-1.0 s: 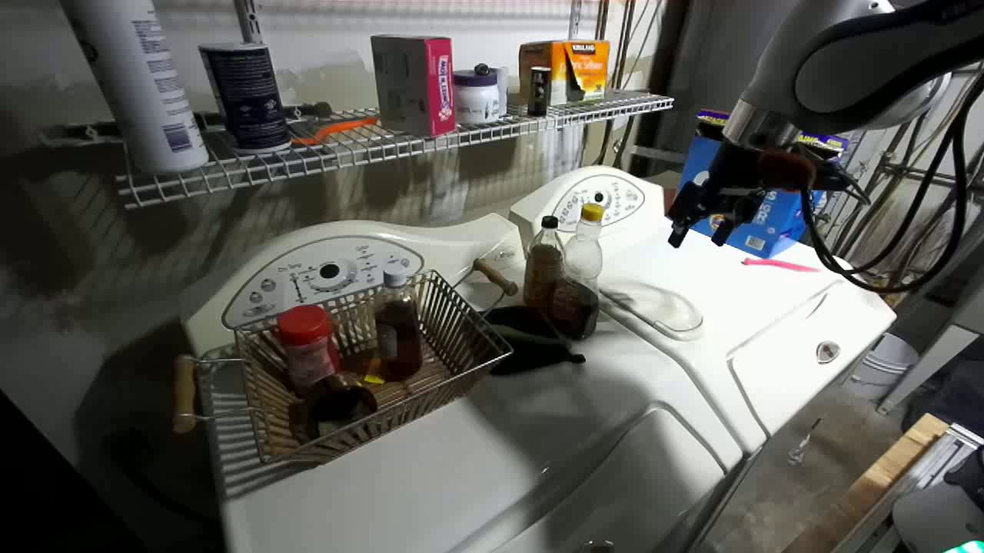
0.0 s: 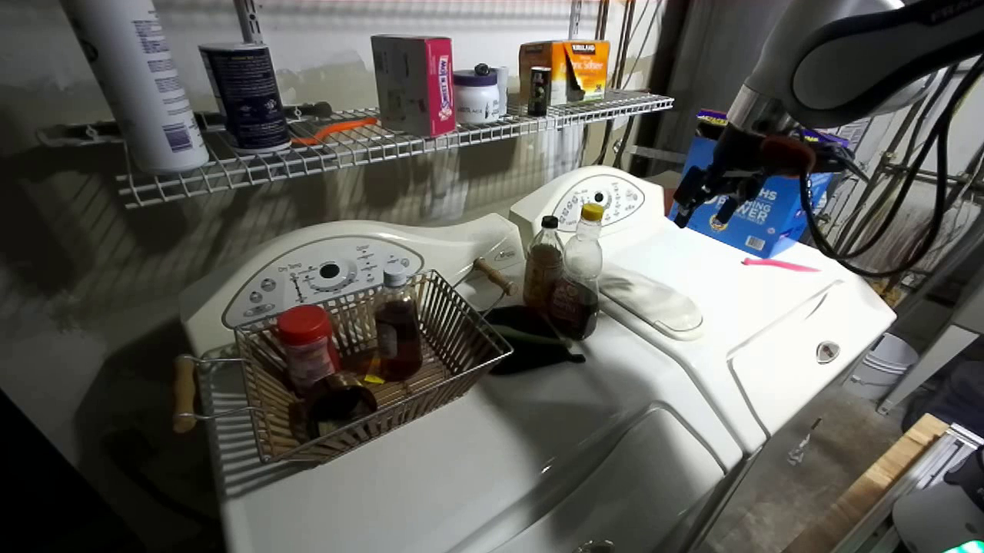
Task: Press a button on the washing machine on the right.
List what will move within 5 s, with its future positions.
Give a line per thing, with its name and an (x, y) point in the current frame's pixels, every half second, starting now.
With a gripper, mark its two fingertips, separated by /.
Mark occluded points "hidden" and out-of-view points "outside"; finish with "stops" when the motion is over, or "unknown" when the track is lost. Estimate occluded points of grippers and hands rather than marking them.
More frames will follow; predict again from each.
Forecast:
gripper: (719, 221)/(680, 225) (711, 182)/(680, 189) (670, 183)/(654, 187) (644, 189)/(643, 189) (639, 191)/(639, 191) (638, 194)/(638, 195) (632, 199)/(632, 199) (627, 200)/(627, 200) (623, 200)/(623, 200) stops

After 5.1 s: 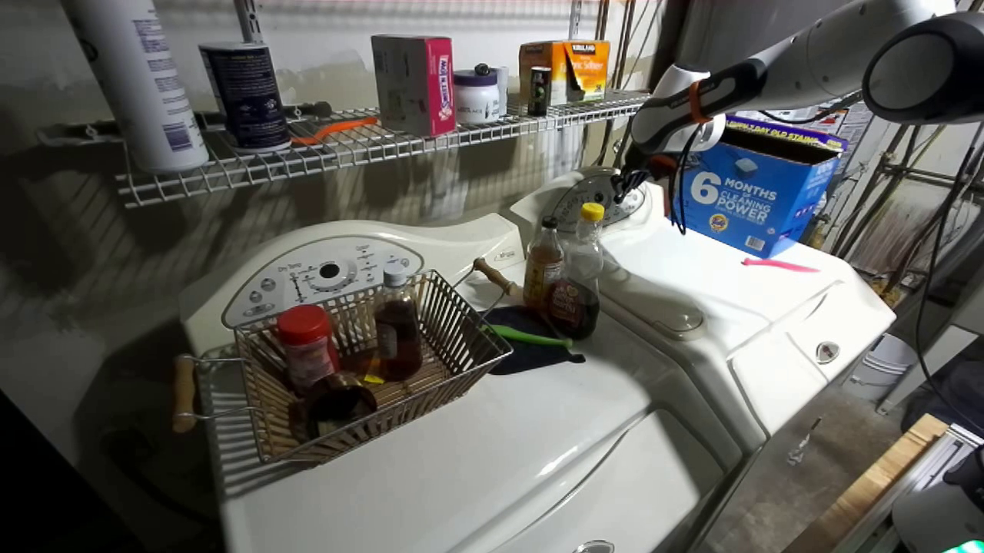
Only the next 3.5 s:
gripper: (618, 201)/(618, 201) (615, 202)/(615, 202) (615, 202)/(615, 202) (614, 203)/(614, 203) (614, 205)/(612, 206) (637, 207)/(621, 210) (680, 191)/(653, 196) (699, 184)/(672, 190)

